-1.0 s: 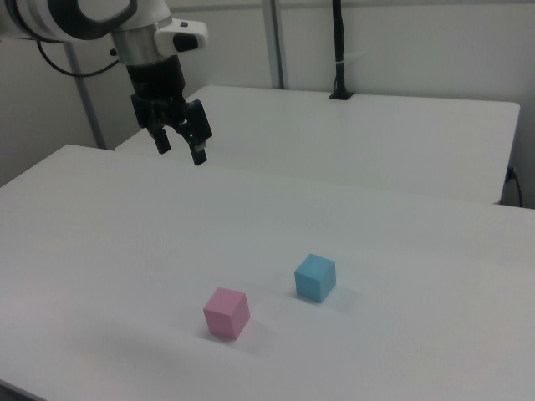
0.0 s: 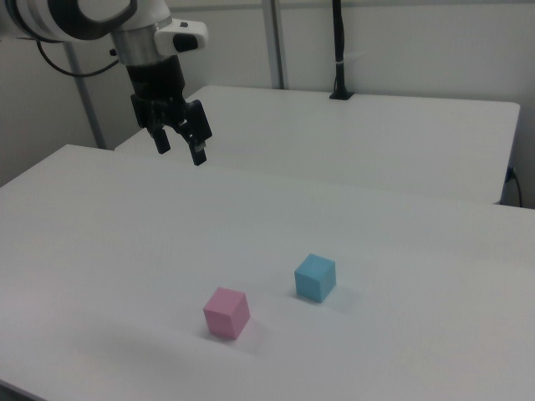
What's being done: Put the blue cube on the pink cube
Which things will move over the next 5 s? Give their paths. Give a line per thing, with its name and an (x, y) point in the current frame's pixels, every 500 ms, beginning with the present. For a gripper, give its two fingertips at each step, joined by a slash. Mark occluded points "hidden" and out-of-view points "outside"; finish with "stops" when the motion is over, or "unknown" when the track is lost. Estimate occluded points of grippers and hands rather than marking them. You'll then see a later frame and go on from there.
blue cube: (315, 277) (315, 277) (315, 277) (315, 277) (298, 271) (270, 260) (241, 249) (225, 257) (214, 272) (217, 285) (221, 294)
gripper: (199, 163)/(165, 152) (222, 179)/(183, 171) (296, 222)/(254, 214) (333, 268)/(295, 260) (328, 274)/(294, 263) (320, 270)/(300, 263) (270, 240)/(249, 234) (214, 274)/(190, 270) (224, 271)/(200, 269) (232, 287)/(208, 285) (245, 286)/(203, 282)

